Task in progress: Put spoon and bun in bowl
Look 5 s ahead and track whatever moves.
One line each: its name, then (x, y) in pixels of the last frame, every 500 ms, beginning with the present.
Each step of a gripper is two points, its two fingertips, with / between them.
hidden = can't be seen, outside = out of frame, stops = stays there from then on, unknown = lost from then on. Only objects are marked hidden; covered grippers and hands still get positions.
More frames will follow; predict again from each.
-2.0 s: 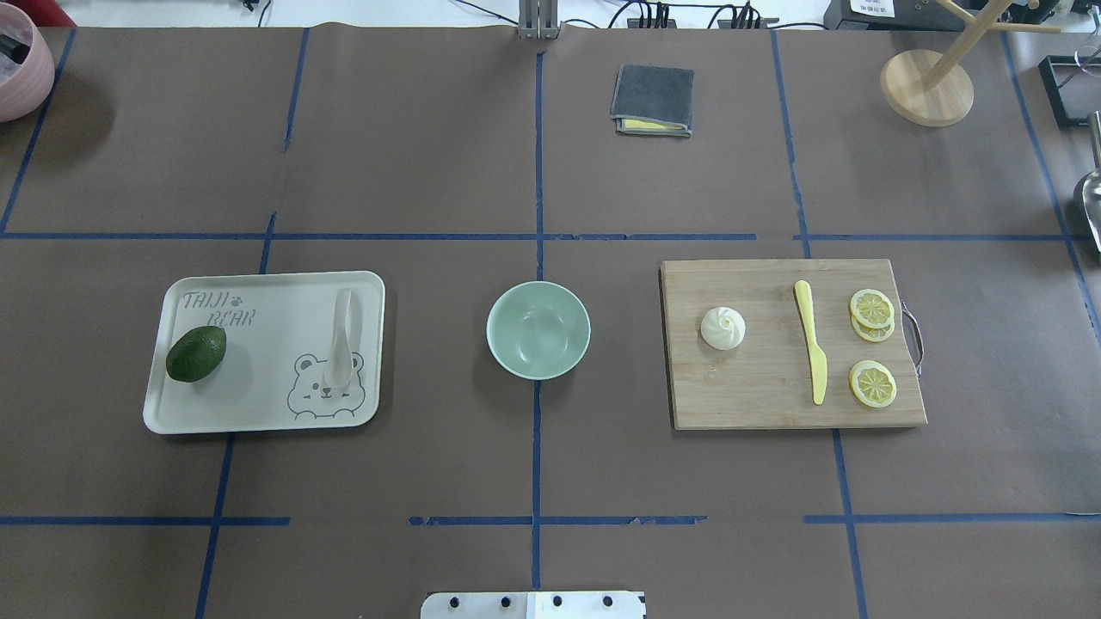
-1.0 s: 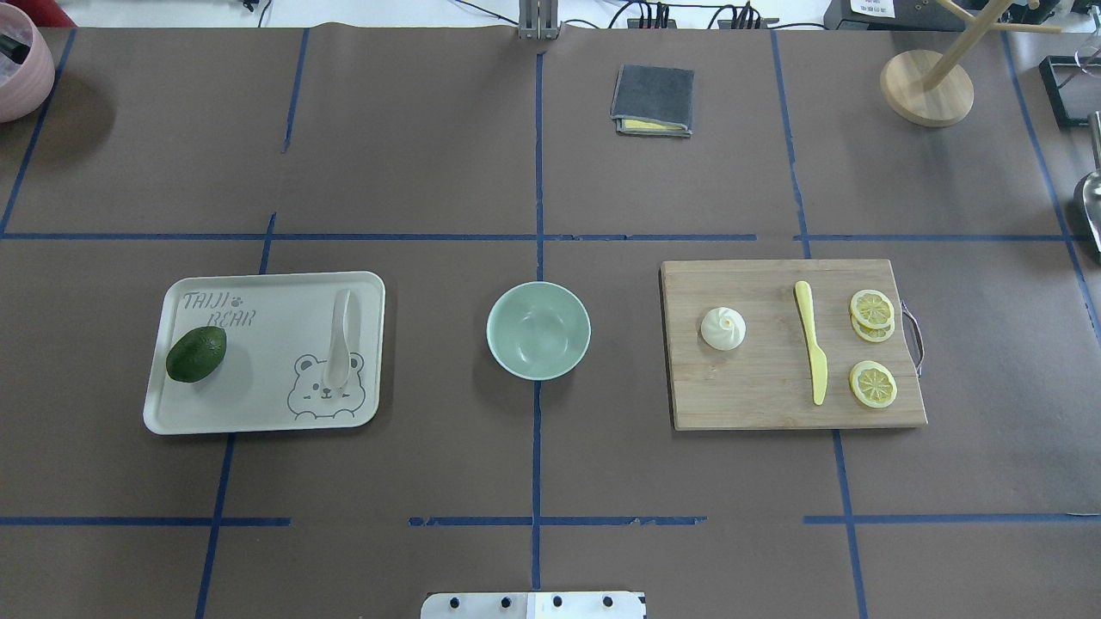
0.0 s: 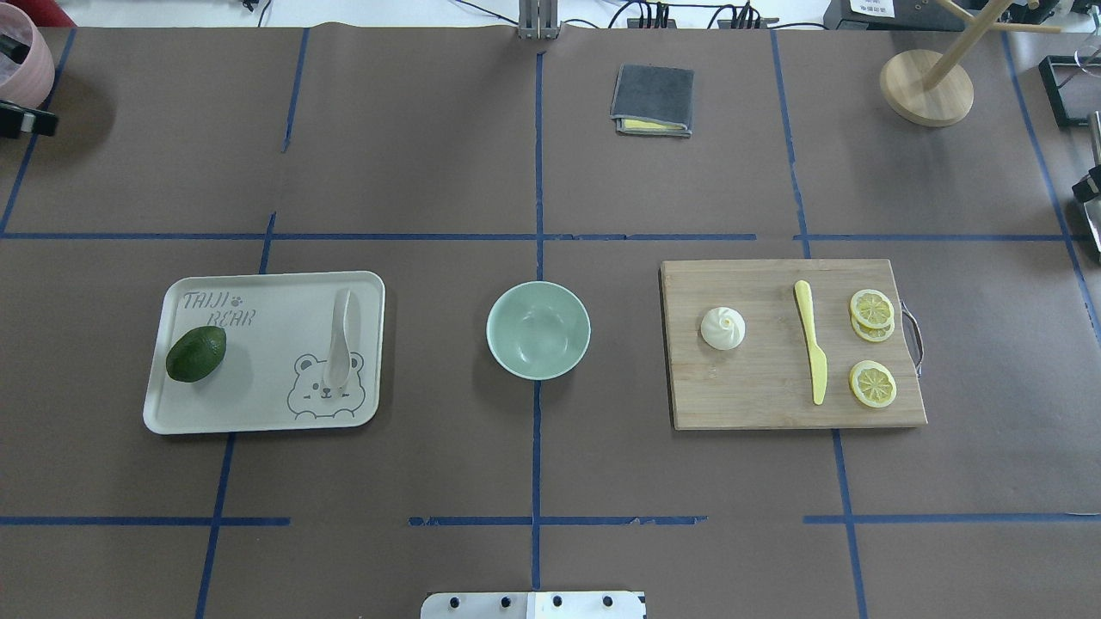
white ceramic spoon: (342, 342) (342, 342) (342, 342) (342, 342) (342, 342) (342, 342) (341, 341) (373, 330) (446, 308) (532, 315) (532, 318)
robot's left gripper: outside/(53, 126) (144, 191)/(205, 213) (240, 276)/(300, 280) (299, 309)/(343, 309) (317, 317)/(357, 316) (333, 318)/(348, 318) (338, 321)/(348, 320) (343, 311)/(354, 311) (438, 278)/(448, 274) (510, 292)/(520, 286) (464, 305)/(520, 287)

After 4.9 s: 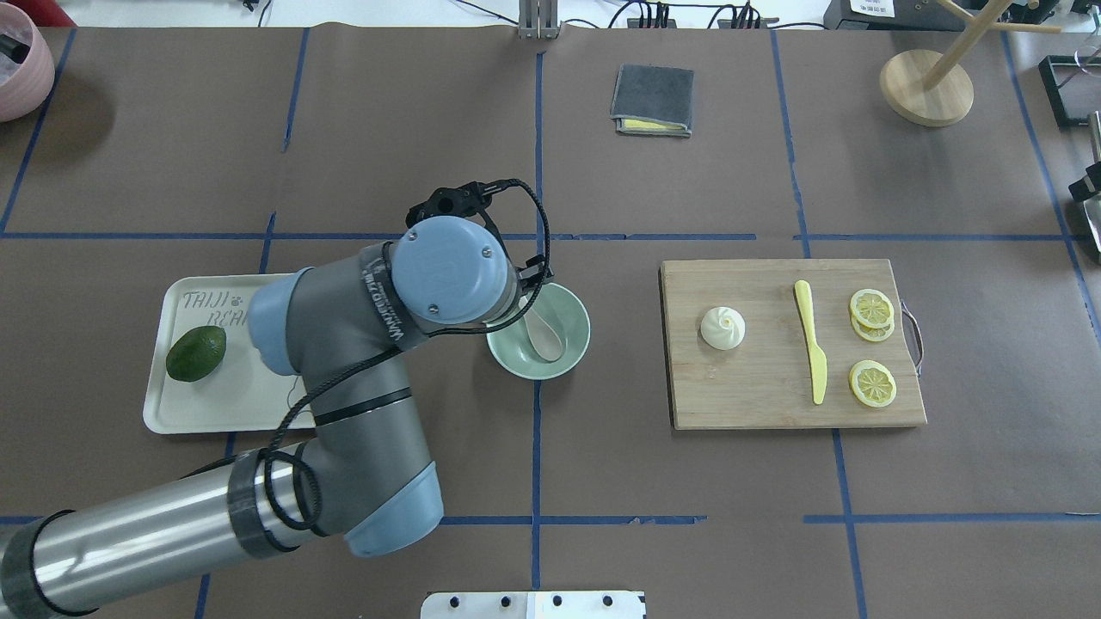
white steamed bun: (722, 327) (722, 327) (722, 327) (722, 327) (722, 327) (722, 327) (722, 327) (719, 327) (649, 317) hidden (549, 340)
robot's left gripper: (478, 305)/(526, 286) (358, 243)/(430, 248) (57, 110)/(125, 147) outside outside outside outside stops
robot's right gripper: (1080, 193)/outside (1062, 185)/outside (916, 202)/(975, 177) (765, 251)/(832, 235) (741, 302)/(807, 288) (721, 334)/(778, 321) (713, 342)/(764, 330) (708, 342)/(741, 336) (655, 327)/(664, 326) (550, 331)/(559, 331) (522, 332)/(576, 329)

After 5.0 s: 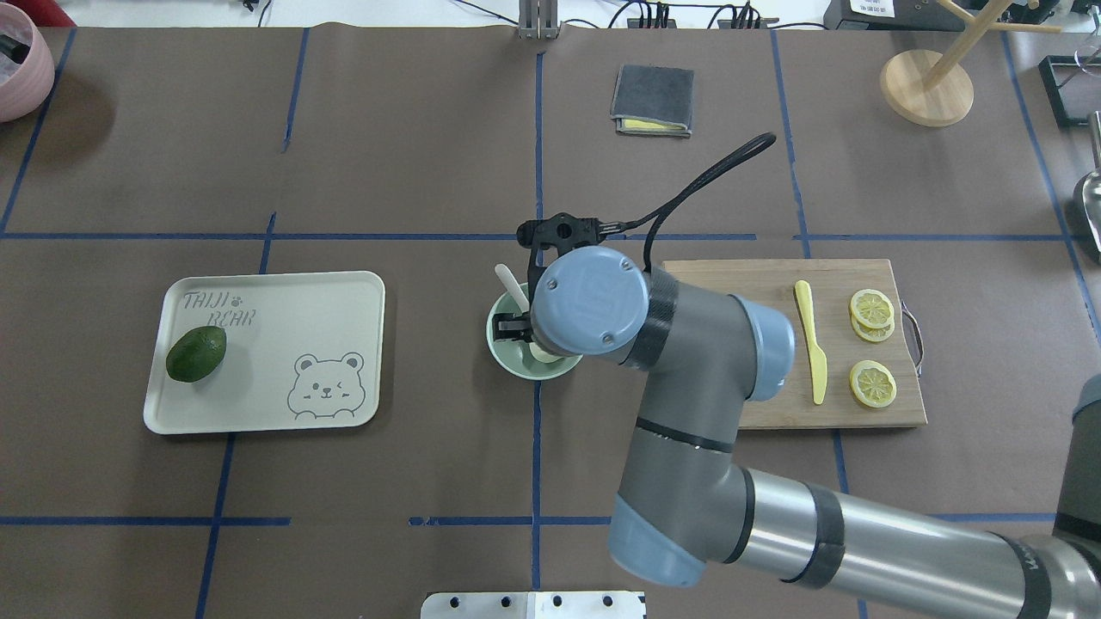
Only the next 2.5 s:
robot's right gripper: (525, 329)/(584, 325) (635, 249)/(702, 237) (865, 176)/(925, 151) outside outside outside

